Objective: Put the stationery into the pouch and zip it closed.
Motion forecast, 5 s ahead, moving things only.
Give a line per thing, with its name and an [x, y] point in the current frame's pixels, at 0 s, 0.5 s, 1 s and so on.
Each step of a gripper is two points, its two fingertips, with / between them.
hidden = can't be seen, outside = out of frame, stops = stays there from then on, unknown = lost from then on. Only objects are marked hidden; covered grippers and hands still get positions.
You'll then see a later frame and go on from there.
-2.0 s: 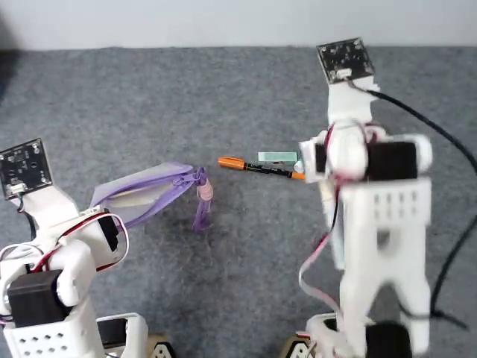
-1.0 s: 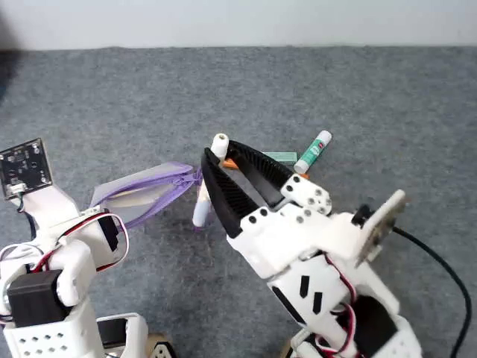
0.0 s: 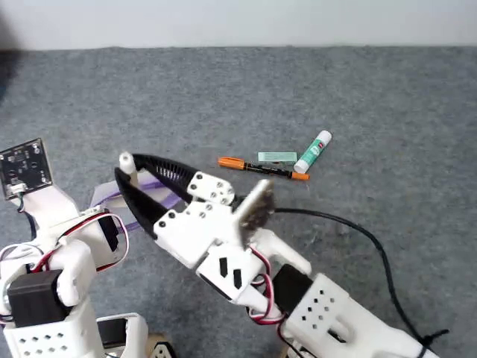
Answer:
green and white glue stick: [313, 151] [313, 151] hidden [313, 151] [313, 151] [308, 151] [308, 138] [305, 135] [283, 169] [209, 183] [145, 192]
right gripper: [116, 169]/[133, 154] [166, 160]/[187, 144] [238, 151]/[258, 141] [289, 142]/[313, 144] [302, 138]/[331, 147] [304, 139]/[323, 146] [305, 125]/[319, 129] [300, 118]/[315, 120] [271, 149]/[291, 146] [194, 175]/[219, 166] [127, 189]/[156, 169]

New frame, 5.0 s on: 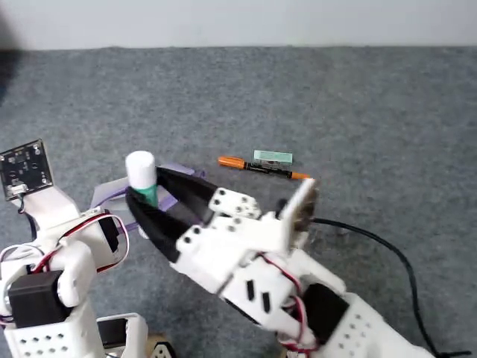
green and white glue stick: [145, 192] [133, 195] hidden hidden hidden [128, 199] stops
orange and black marker: [263, 169] [263, 169] [263, 169] [263, 169] [263, 169] [263, 169] [263, 169] [263, 169] [263, 169] [260, 191] [266, 185]
right gripper: [127, 189]/[156, 169] [114, 192]/[138, 171] [118, 194]/[142, 169] [149, 194]/[173, 168] [204, 191]/[220, 175] [246, 187]/[257, 179] [240, 181]/[254, 168] [233, 175]/[251, 157] [227, 172]/[244, 155] [233, 175]/[241, 168] [239, 157]/[249, 151]

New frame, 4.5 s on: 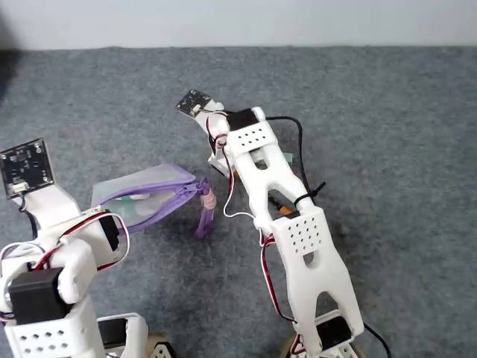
orange and black marker: [260, 191] [266, 185] [271, 179] [270, 178] [241, 198] [212, 218] [183, 222] [159, 171] [156, 169] [141, 188] [123, 204]
right gripper: [233, 175]/[241, 168] [239, 157]/[249, 151] [246, 139]/[257, 134] [247, 129]/[259, 124] [222, 147]/[236, 141] [198, 165]/[213, 159] [175, 169]/[192, 161] [161, 130]/[178, 116] [154, 139]/[169, 127] [152, 172]/[168, 157] [169, 198]/[198, 175]

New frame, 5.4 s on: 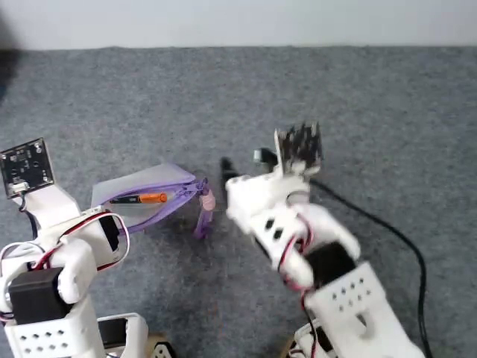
mint green eraser: [273, 157] hidden hidden hidden hidden hidden hidden [260, 166] [225, 177] [190, 188] [158, 193]
right gripper: [224, 159]/[261, 151] [246, 164]/[274, 151] [265, 169]/[285, 151] [271, 167]/[290, 150] [263, 165]/[280, 148] [260, 162]/[273, 151] [261, 156]/[273, 148] [248, 157]/[262, 150] [211, 171]/[231, 163] [175, 184]/[198, 174] [142, 191]/[162, 178]

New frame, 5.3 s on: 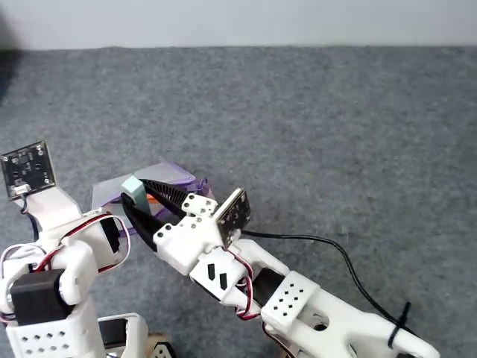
mint green eraser: [138, 197] [146, 200] [125, 205] stops
right gripper: [122, 195]/[140, 180] [130, 198]/[150, 175] [151, 213]/[155, 208] [176, 212]/[190, 204] [208, 217]/[237, 202] [201, 215]/[226, 196] [199, 214]/[223, 194] [198, 217]/[220, 195] [196, 216]/[215, 196] [196, 213]/[211, 196] [196, 210]/[211, 193]

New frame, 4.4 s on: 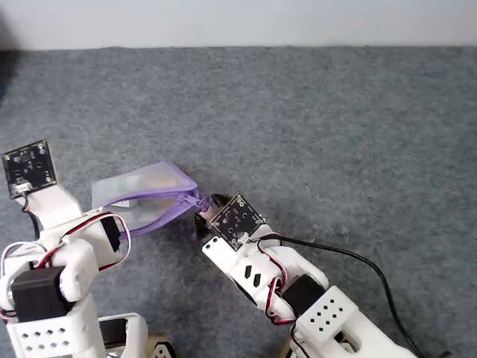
purple-trimmed mesh pouch: [140, 198] [141, 198] [140, 195] [145, 200] [161, 195] [166, 162] [163, 159] [163, 159] [174, 166] [186, 174] [196, 194]
orange and black marker: hidden hidden hidden [139, 198] [158, 195] hidden hidden hidden hidden hidden hidden
left gripper: [98, 213]/[104, 210] [99, 214]/[104, 212] [99, 214]/[104, 212] [92, 214]/[107, 210] [83, 206]/[135, 195] [51, 204]/[82, 192] [54, 189]/[73, 181] [66, 177]/[75, 174] [111, 177]/[120, 176] [156, 177]/[165, 179] [133, 192]/[174, 195]
right gripper: [196, 213]/[212, 195] [196, 213]/[210, 196] [196, 195]/[213, 179] [203, 190]/[218, 174] [216, 167]/[229, 149] [204, 111]/[221, 92] [188, 102]/[204, 80] [175, 97]/[189, 74] [169, 113]/[183, 88] [162, 128]/[177, 103] [162, 156]/[175, 132]

